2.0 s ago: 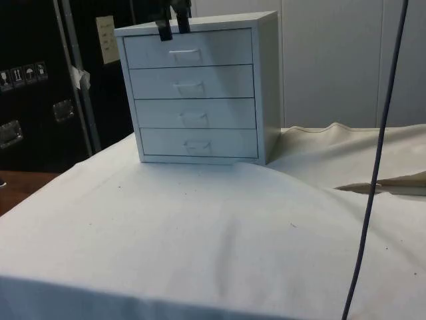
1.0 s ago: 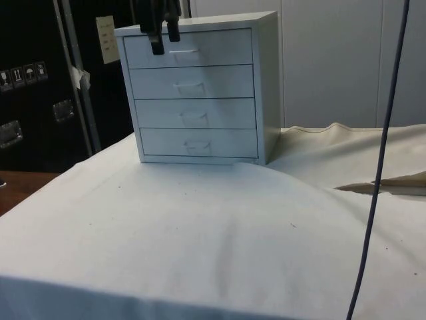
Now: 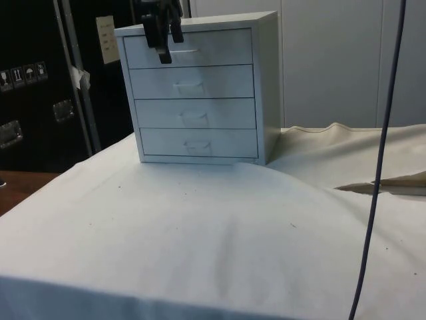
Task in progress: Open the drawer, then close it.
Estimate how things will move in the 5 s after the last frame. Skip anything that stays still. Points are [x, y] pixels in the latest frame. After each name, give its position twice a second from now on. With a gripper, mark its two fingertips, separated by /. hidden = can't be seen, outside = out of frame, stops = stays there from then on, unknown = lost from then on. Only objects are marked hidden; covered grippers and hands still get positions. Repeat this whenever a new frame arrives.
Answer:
white metal drawer with handle: [189, 49] [189, 49] [189, 49] [188, 49] [185, 52] [183, 53] [181, 54] [178, 55] [174, 57] [171, 59] [168, 60]
black two-finger gripper: [166, 63]/[178, 42] [168, 68]/[179, 44] [169, 73]/[181, 48] [172, 74]/[181, 53] [176, 69]/[179, 62] [174, 69]/[176, 63] [172, 69]/[174, 63] [168, 70]/[170, 65] [162, 73]/[164, 67] [158, 75]/[160, 70] [154, 78]/[156, 73]

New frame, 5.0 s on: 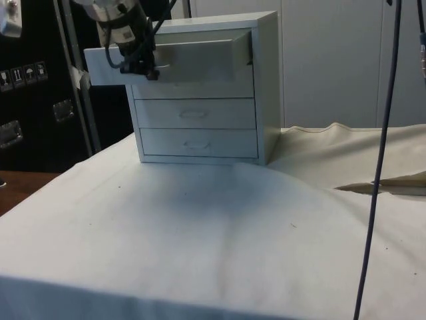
white metal drawer with handle: [168, 60] [166, 61] [169, 64] [171, 67] [172, 72] [172, 73] [172, 73] [172, 73] [172, 73] [172, 72] [172, 68]
black two-finger gripper: [154, 78]/[156, 73] [150, 80]/[152, 74] [147, 86]/[152, 68] [141, 94]/[151, 59] [135, 101]/[147, 58] [132, 108]/[145, 65] [134, 108]/[144, 71] [140, 96]/[143, 86] [146, 98]/[148, 94] [152, 95]/[153, 91] [154, 82]/[155, 78]

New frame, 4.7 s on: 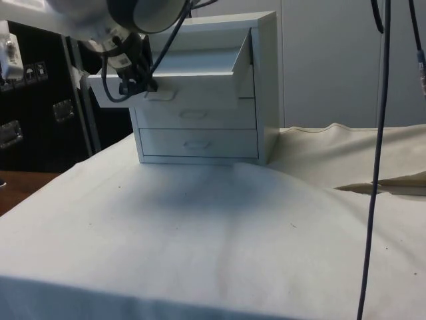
white metal drawer with handle: [172, 71] [172, 65] [172, 59] [175, 56] [179, 54] [184, 51] [187, 50] stops
black two-finger gripper: [153, 91]/[154, 87] [154, 76]/[155, 72] [155, 62]/[156, 58] [160, 51]/[162, 47] [167, 47]/[168, 43] [174, 44]/[176, 40] [178, 42]/[180, 38] [176, 41]/[177, 37] [171, 39]/[172, 35] [166, 47]/[167, 43] [158, 56]/[161, 49]

